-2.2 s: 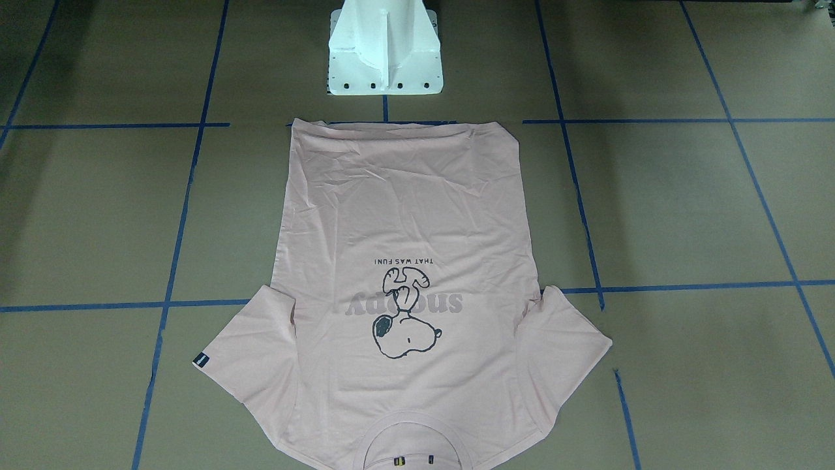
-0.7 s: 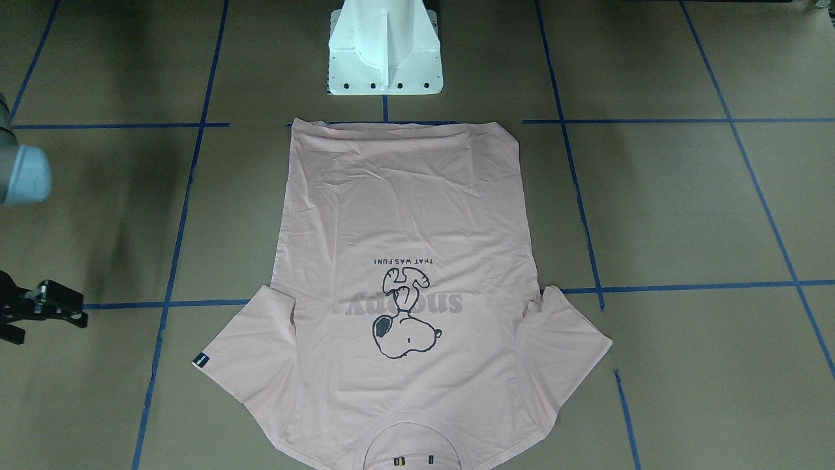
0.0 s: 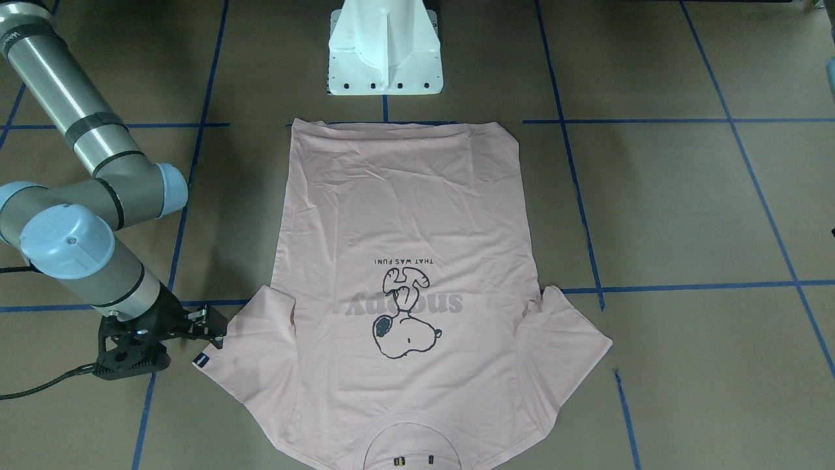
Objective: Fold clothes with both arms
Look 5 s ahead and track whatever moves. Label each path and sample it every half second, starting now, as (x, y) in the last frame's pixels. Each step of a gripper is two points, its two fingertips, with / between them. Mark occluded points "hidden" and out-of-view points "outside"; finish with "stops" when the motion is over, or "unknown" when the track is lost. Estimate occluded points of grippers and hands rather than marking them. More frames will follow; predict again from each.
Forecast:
robot's left gripper: outside outside outside outside outside outside outside outside outside/(833, 244) (760, 276)/(706, 268) (660, 304)/(611, 308)
robot's right gripper: (219, 347)/(166, 358) (232, 350)/(182, 359) (229, 354)/(181, 363) (218, 359)/(195, 363) (217, 363)/(213, 364) (249, 354)/(248, 355) (326, 335)/(324, 335) (351, 348)/(350, 349) (371, 341)/(343, 348) (358, 293)/(304, 298) (253, 266)/(194, 269)

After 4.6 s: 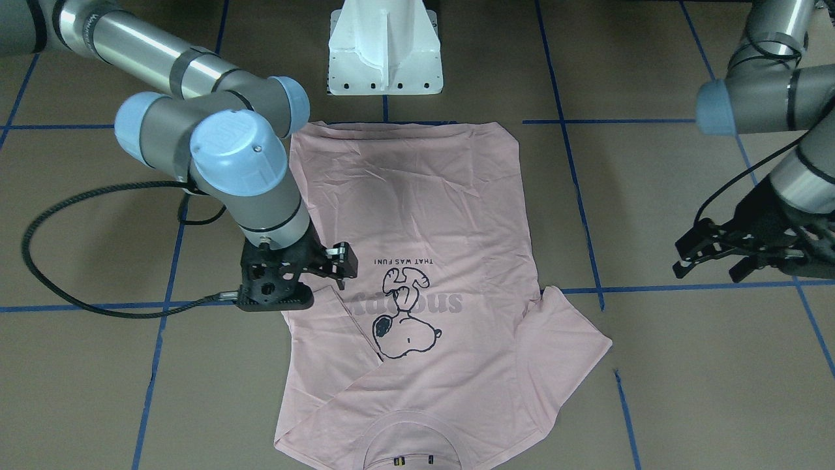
robot's left gripper: (740, 278)/(686, 272) (654, 312)/(606, 317) (630, 338)/(585, 345) (623, 339)/(580, 345) (619, 341)/(581, 346) (598, 347)/(591, 348) (567, 345)/(566, 345) (472, 340)/(471, 340) (460, 338)/(449, 341) (484, 296)/(441, 303) (530, 227)/(485, 227)
robot's right gripper: (346, 287)/(291, 290) (240, 263)/(180, 267) (201, 254)/(141, 260) (200, 254)/(140, 259) (200, 254)/(141, 259) (200, 254)/(140, 260) (196, 255)/(137, 260) (193, 255)/(133, 260) (194, 254)/(135, 259) (204, 225)/(148, 229) (270, 169)/(224, 167)

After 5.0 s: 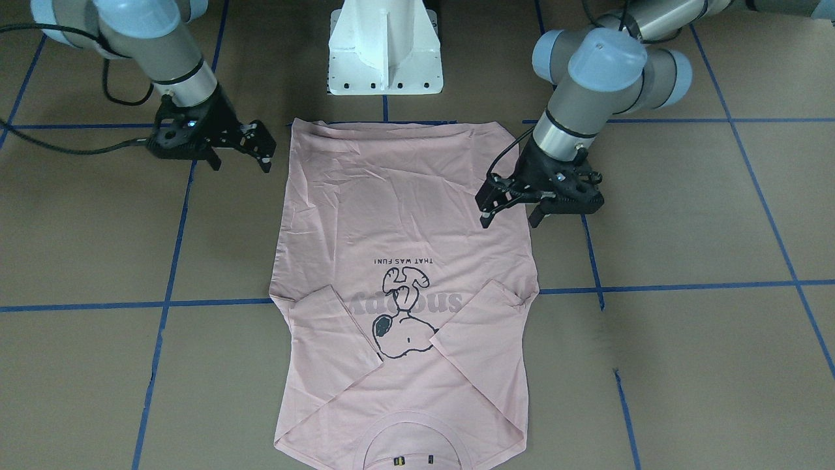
robot's left gripper: (529, 228)/(484, 228) (560, 193)/(515, 191) (561, 191)/(515, 189) (561, 191)/(515, 189) (560, 192)/(515, 189) (563, 191)/(518, 190) (554, 155)/(517, 164) (523, 131)/(493, 146) (516, 125)/(488, 141) (509, 128)/(489, 140) (493, 133)/(493, 134)
robot's right gripper: (269, 170)/(223, 168) (315, 123)/(276, 120) (318, 125)/(280, 121) (319, 125)/(284, 122) (306, 131)/(294, 129) (300, 129)/(299, 129) stops

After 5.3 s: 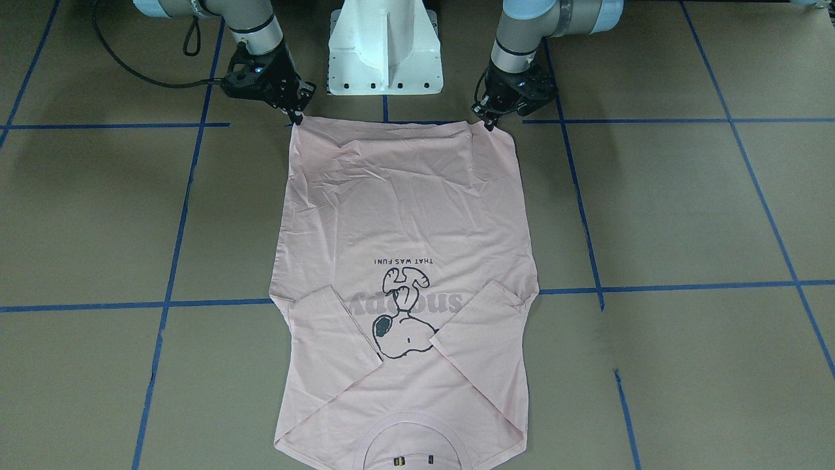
pink Snoopy T-shirt: (404, 296) (396, 263) (387, 230) (381, 210) (380, 233) (380, 255) (381, 271) (383, 279) stops
robot's left gripper: (490, 130)/(489, 130) (494, 106)/(493, 106) (480, 56)/(480, 56) (470, 46)/(470, 46) (484, 110)/(483, 110) (496, 177)/(495, 177) (509, 251)/(509, 252) (534, 305)/(533, 305) (524, 317)/(523, 317) (514, 315)/(513, 315) (523, 309)/(507, 320)
robot's right gripper: (299, 123)/(299, 123) (289, 93)/(288, 93) (284, 35)/(283, 35) (273, 53)/(272, 53) (259, 131)/(258, 131) (252, 200)/(251, 200) (248, 273)/(247, 273) (241, 322)/(241, 322) (246, 326)/(245, 326) (251, 331)/(248, 331) (266, 333)/(231, 327)

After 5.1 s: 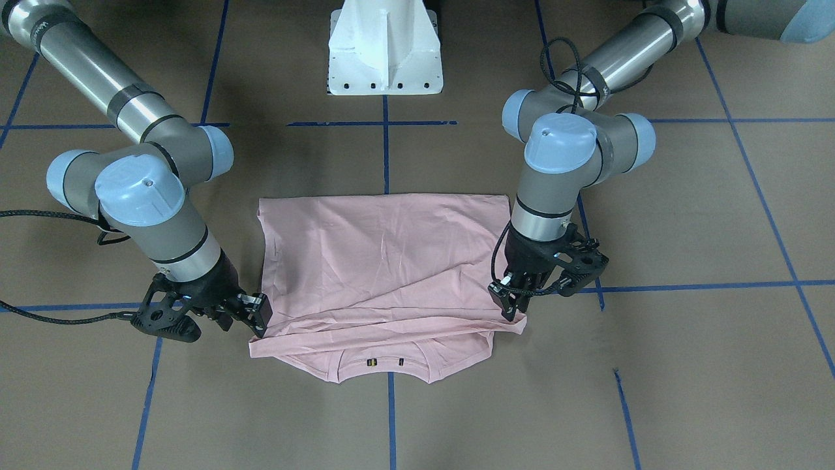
pink Snoopy T-shirt: (384, 281) (384, 281) (384, 281) (384, 281) (384, 281) (384, 281) (370, 260) (352, 231) (333, 202) (333, 198) (333, 195)
robot's left gripper: (527, 307)/(506, 321) (531, 296)/(496, 318) (527, 291)/(491, 313) (522, 287)/(485, 308) (522, 286)/(485, 307) (524, 286)/(487, 307) (525, 286)/(488, 307) (524, 285)/(487, 305) (526, 283)/(489, 304) (512, 260)/(475, 278) (489, 185)/(456, 206)
robot's right gripper: (272, 330)/(227, 322) (288, 267)/(245, 262) (287, 217)/(248, 212) (287, 212)/(251, 208) (286, 214)/(253, 210) (279, 217)/(260, 214) (271, 216)/(270, 216) (260, 169)/(260, 169) (273, 96)/(272, 96) (290, 71)/(279, 72) (302, 88)/(263, 91)

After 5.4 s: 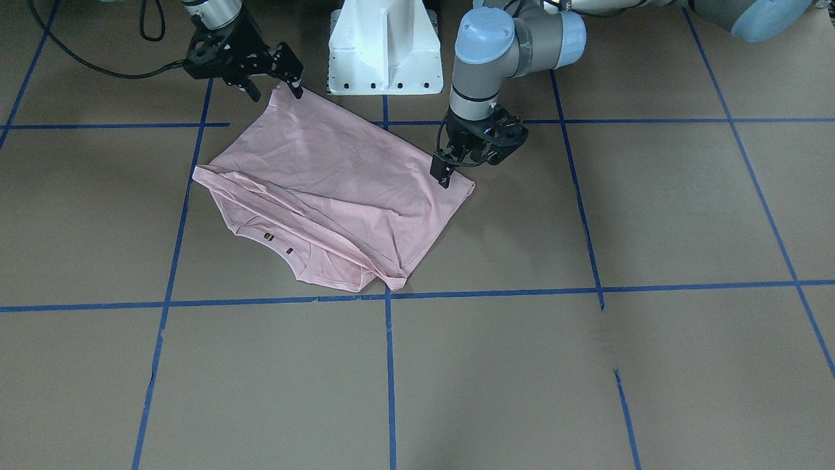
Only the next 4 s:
pink Snoopy T-shirt: (333, 192) (333, 192) (334, 193) (337, 194) (339, 195) (349, 211) (363, 238) (377, 263) (381, 267)
robot's left gripper: (473, 163)/(444, 186) (472, 165)/(446, 188) (472, 173)/(452, 191) (464, 185)/(462, 187) (469, 193)/(469, 193) (486, 235)/(486, 235) (479, 308)/(479, 309) (464, 358)/(464, 358) (487, 374)/(478, 377)

